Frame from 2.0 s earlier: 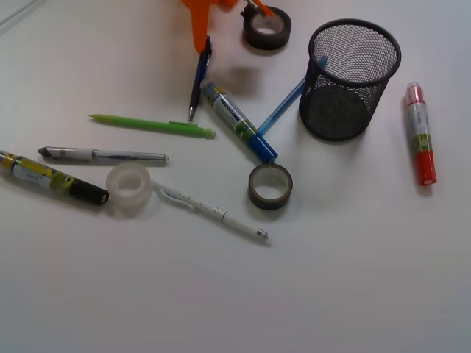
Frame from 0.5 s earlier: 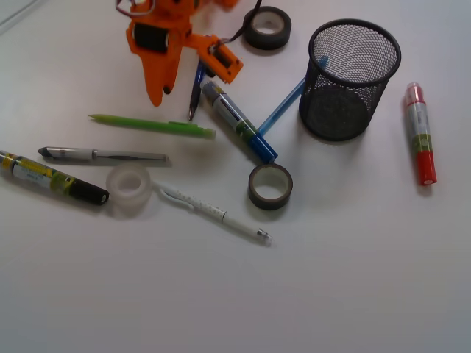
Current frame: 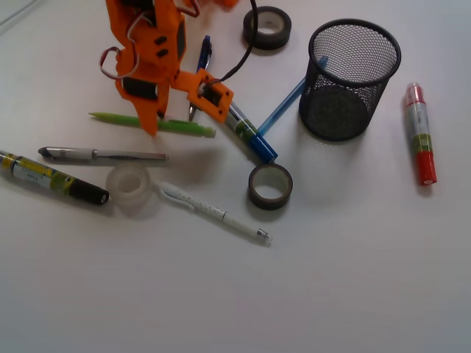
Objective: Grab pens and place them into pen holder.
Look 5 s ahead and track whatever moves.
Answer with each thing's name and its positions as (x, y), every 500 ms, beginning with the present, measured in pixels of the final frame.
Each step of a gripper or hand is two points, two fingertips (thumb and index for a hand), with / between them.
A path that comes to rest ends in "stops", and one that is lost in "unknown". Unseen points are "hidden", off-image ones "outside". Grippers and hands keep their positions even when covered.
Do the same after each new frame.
green mechanical pencil: (152, 124) (152, 124) hidden (341, 4) (374, 27) (375, 46) (346, 61) (319, 74) (321, 64) (322, 68) (324, 68)
light blue pen: (293, 96) (293, 96) (293, 96) (293, 96) (293, 96) (291, 94) (285, 90) (280, 85) stops
black mesh pen holder: (347, 79) (347, 79) (347, 79) (347, 79) (347, 79) (345, 80) (338, 80) (328, 78) stops
gripper: (161, 118)/(155, 129) (158, 121)/(157, 124) outside (335, 6)/(329, 8) (390, 47)/(386, 49) (398, 49)/(373, 62) (296, 93)/(278, 100) (161, 91)/(140, 101) (124, 111)/(102, 127) (137, 126)/(121, 146) (133, 138)/(122, 154)

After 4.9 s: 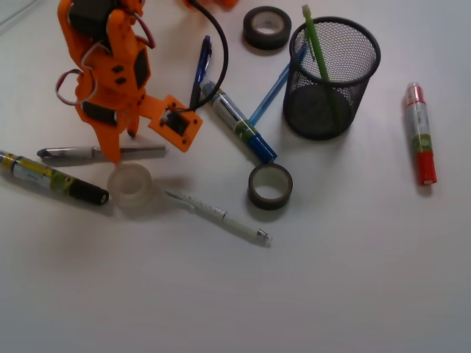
silver pen: (102, 152) (111, 135) (84, 29) hidden hidden (371, 15) (337, 7) (349, 14) (346, 51) (334, 93) (334, 93)
gripper: (133, 137)/(121, 154) (132, 138)/(129, 142) (104, 35)/(97, 35) outside outside outside outside (373, 0)/(367, 3) (381, 6)/(351, 19) (290, 23)/(265, 28) (235, 108)/(209, 126)

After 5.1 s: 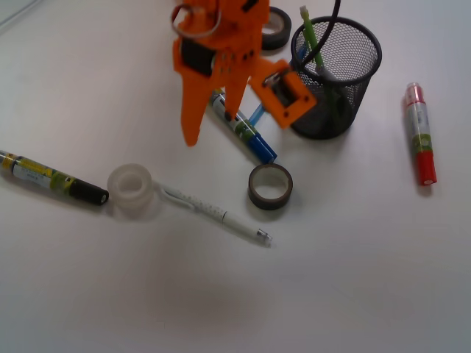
white dotted pen: (212, 211) (212, 211) (212, 211) (213, 211) (214, 212) (224, 205) (213, 179) (335, 0) hidden (368, 0) (361, 7)
gripper: (227, 122)/(203, 141) (202, 148)/(185, 170) (203, 176)/(178, 193) (227, 182)/(207, 201) (224, 195)/(199, 209) (221, 193)/(216, 195) (212, 169)/(206, 170) (359, 9)/(352, 10) outside outside outside

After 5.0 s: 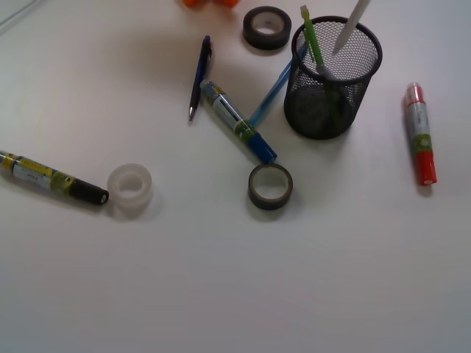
white dotted pen: (361, 7) (341, 69) stops
dark blue pen with black grip: (199, 77) (199, 77) (199, 77) (199, 77) (199, 77) (199, 77) (199, 77) (202, 82) (189, 77) (197, 73) (211, 41)
blue-capped marker: (238, 122) (238, 122) (238, 122) (238, 122) (238, 122) (238, 122) (238, 122) (238, 122) (228, 126) (242, 139) (266, 142)
gripper: outside outside (230, 23)/(198, 25) (218, 46)/(189, 43) (214, 81)/(187, 79) (198, 56)/(173, 52) (220, 52)/(197, 51) (222, 88)/(199, 88) (205, 99)/(183, 97) (205, 109)/(201, 109) (178, 121)/(173, 121)

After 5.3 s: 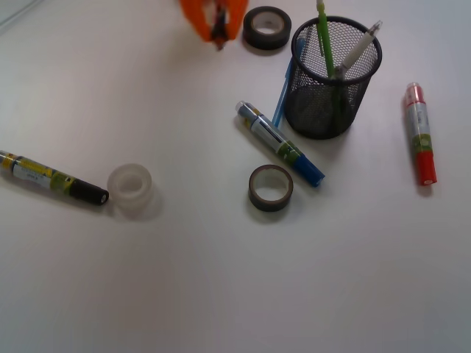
dark blue pen with black grip: (219, 22) hidden hidden (339, 1) (332, 58) (330, 72) stops
light blue pen: (288, 84) (288, 84) (288, 84) (288, 84) (195, 104) (171, 109) (171, 109) (171, 109) (171, 109) (171, 109) (174, 97)
blue-capped marker: (280, 143) (280, 143) (280, 143) (280, 143) (244, 164) (231, 165) (227, 161) stops
thick black tape roll: (267, 28) (267, 28) (267, 28) (267, 28) (213, 28) (199, 28) stops
human hand: outside outside outside (271, 49)/(296, 54) (183, 87)/(195, 93) outside outside outside outside outside outside
gripper: (243, 47)/(235, 47) outside outside outside outside (349, 43)/(318, 37) (173, 55)/(146, 62) (173, 66)/(154, 85) (177, 78)/(164, 93) (182, 97)/(170, 111) (181, 106)/(173, 113)

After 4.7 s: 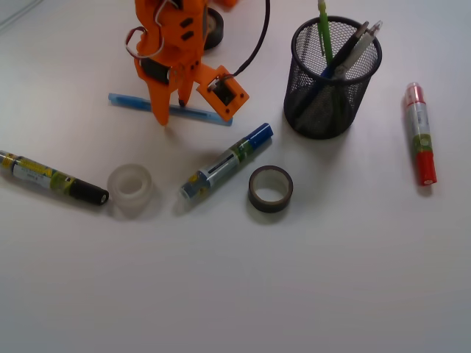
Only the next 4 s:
light blue pen: (171, 109) (175, 90) (180, 71) (263, 23) (333, 11) (354, 36) (349, 67) (346, 92) (346, 92)
gripper: (182, 106)/(169, 118) (179, 105)/(175, 108) (176, 91)/(172, 91) (299, 24)/(294, 25) outside outside (367, 9)/(329, 9) (228, 66)/(209, 53) (189, 45)/(189, 45)

